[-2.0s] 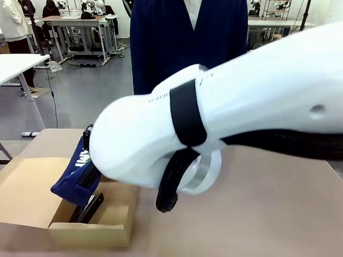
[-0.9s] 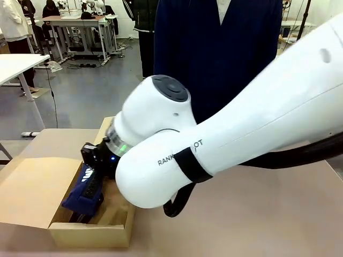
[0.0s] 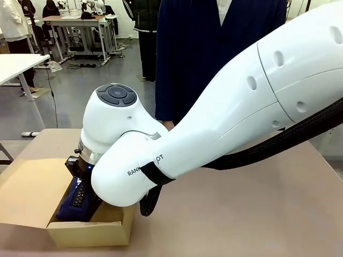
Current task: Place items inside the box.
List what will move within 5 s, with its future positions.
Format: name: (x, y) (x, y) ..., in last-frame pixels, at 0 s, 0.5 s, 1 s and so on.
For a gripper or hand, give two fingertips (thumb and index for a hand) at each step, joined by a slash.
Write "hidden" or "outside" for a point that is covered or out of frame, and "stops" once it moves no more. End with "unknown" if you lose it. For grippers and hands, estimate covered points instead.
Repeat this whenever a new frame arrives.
blue zippered pencil case: (81, 193) (88, 193) (90, 192) stops
human hand on the left: (175, 138)/(171, 146) (175, 138)/(171, 146) (175, 138)/(171, 146) (175, 138)/(171, 146) outside outside outside outside (182, 141)/(177, 149) stops
robot's right gripper: (87, 185)/(84, 184) (93, 192)/(91, 191) (102, 193)/(86, 187) (109, 193)/(82, 183) (111, 184)/(82, 171) (124, 167)/(93, 148) (139, 160)/(111, 133) (142, 148)/(117, 119) (253, 134)/(254, 95) (323, 149)/(329, 113) (316, 150)/(321, 115)

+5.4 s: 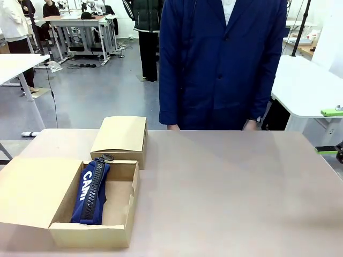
human hand on the right: (242, 137)/(245, 145) (240, 137)/(244, 145) (239, 137)/(242, 145) (239, 137)/(242, 145) (240, 137)/(243, 145) (240, 134)/(243, 142) (241, 131)/(243, 140) (241, 131)/(243, 139) (238, 135)/(241, 143) (235, 136)/(238, 144) (235, 136)/(239, 144)
robot's left gripper: outside outside (12, 153)/(30, 136) (12, 159)/(29, 137) (12, 162)/(26, 141) outside/(5, 160) outside (4, 199)/(19, 178) (5, 198)/(20, 177) outside/(13, 178) outside/(3, 174)

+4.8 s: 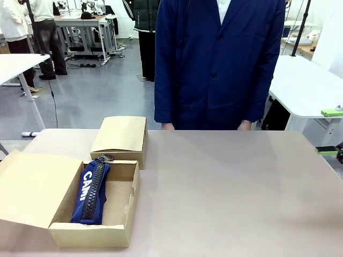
cardboard box with hinged lid: (69, 198) (70, 199) (70, 200) (69, 196) (69, 190) (71, 186) (86, 191) (96, 198) (97, 202) stops
human hand on the left: (175, 139)/(170, 147) (175, 139)/(170, 147) (174, 139)/(170, 147) (175, 139)/(170, 147) (175, 139)/(171, 147) (175, 139)/(171, 147) (177, 140)/(172, 148) (181, 139)/(177, 147) (184, 137)/(180, 145) (182, 134)/(177, 143) (173, 136)/(169, 145)
human hand on the right: (236, 137)/(240, 145) (234, 136)/(237, 144) (234, 136)/(237, 144) (235, 136)/(238, 144) (235, 136)/(238, 144) (236, 136)/(239, 144) (237, 137)/(240, 145) (241, 137)/(245, 145) (245, 137)/(248, 145) (244, 138)/(247, 146) (235, 138)/(238, 146)
robot's left gripper: outside/(2, 175) outside/(10, 178) (3, 194)/(20, 173) (4, 183)/(23, 161) (7, 179)/(25, 155) (21, 177)/(40, 150) (55, 164)/(69, 141) (93, 181)/(108, 159) (112, 197)/(125, 175) (116, 207)/(129, 185) (102, 186)/(117, 165)

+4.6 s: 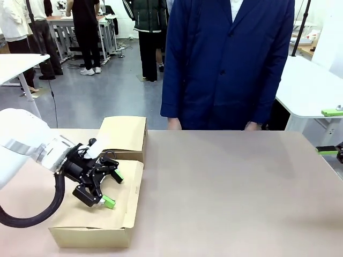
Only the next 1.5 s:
human hand on the left: (181, 134)/(177, 142) (171, 137)/(167, 145) (162, 140)/(158, 148) (162, 141)/(158, 149)
human hand on the right: (243, 138)/(247, 146) (233, 139)/(236, 147) (227, 139)/(230, 147) (225, 138)/(229, 146)
robot's left gripper: (116, 207)/(128, 185) (90, 177)/(107, 156) (21, 169)/(38, 164) (10, 157)/(23, 175)

